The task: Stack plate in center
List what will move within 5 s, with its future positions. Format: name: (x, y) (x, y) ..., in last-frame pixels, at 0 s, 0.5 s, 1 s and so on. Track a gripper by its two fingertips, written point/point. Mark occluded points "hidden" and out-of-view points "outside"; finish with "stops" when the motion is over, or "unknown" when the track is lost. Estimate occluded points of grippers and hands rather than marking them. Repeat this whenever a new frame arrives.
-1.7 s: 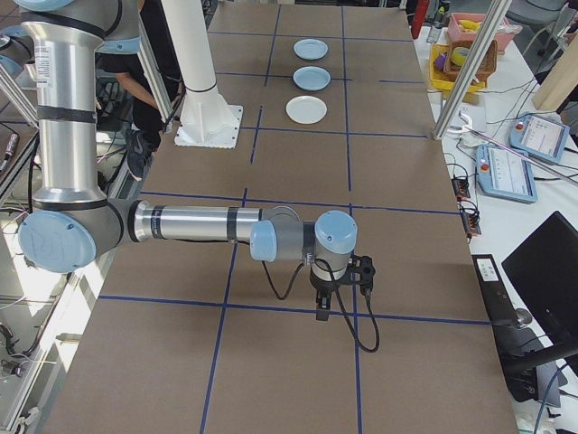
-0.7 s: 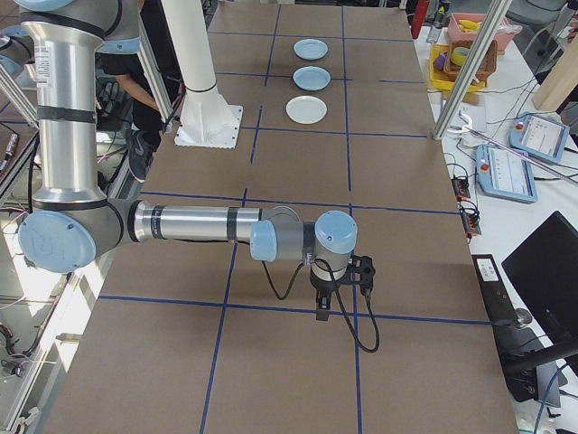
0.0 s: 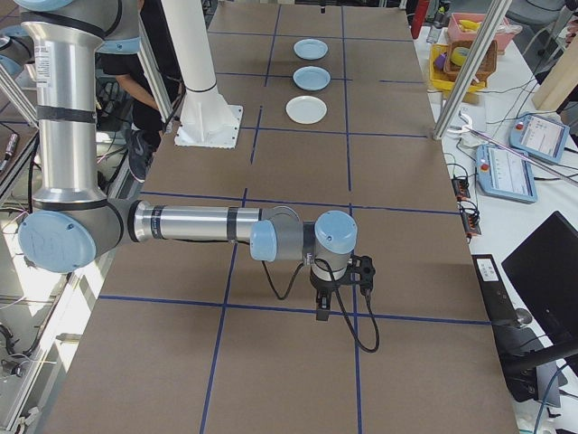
light blue plate: (311, 49) (311, 49) (311, 49) (311, 49) (311, 49) (310, 49) (310, 50) (311, 46) (313, 40) (315, 33) (314, 44)
left gripper: (322, 13)/(322, 10) (316, 33)/(316, 29) (314, 38)/(314, 34) (313, 41)/(313, 38) (312, 43)/(312, 40) (312, 43)/(312, 40) (311, 42)/(311, 40) (312, 38)/(312, 36) (313, 32)/(313, 30) (315, 26)/(315, 24) (314, 36)/(314, 34)

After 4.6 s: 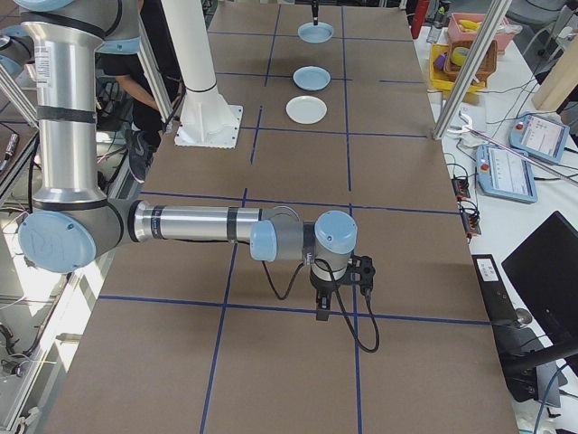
light blue plate: (315, 33) (314, 46) (313, 60) (312, 73) stops
left gripper: (315, 25)/(315, 24) (313, 38)/(313, 36) (312, 50)/(312, 48) (310, 61)/(310, 59) (308, 58)/(308, 54) (308, 72)/(308, 68) (308, 86)/(308, 81) (306, 97)/(306, 92) stops

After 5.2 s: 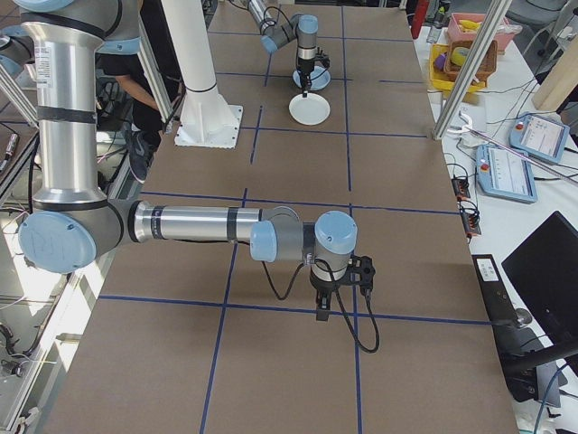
white plate: (309, 108) (310, 97) (311, 86) (313, 75) (313, 73) (314, 70) (314, 70) (313, 73) stops
left gripper: (304, 97)/(304, 95) (306, 86)/(306, 84) (308, 75)/(308, 73) (310, 64)/(310, 62) (311, 62)/(311, 60) (313, 59)/(313, 58) (315, 56)/(315, 54) (318, 50)/(318, 47) (322, 44)/(322, 40) outside outside

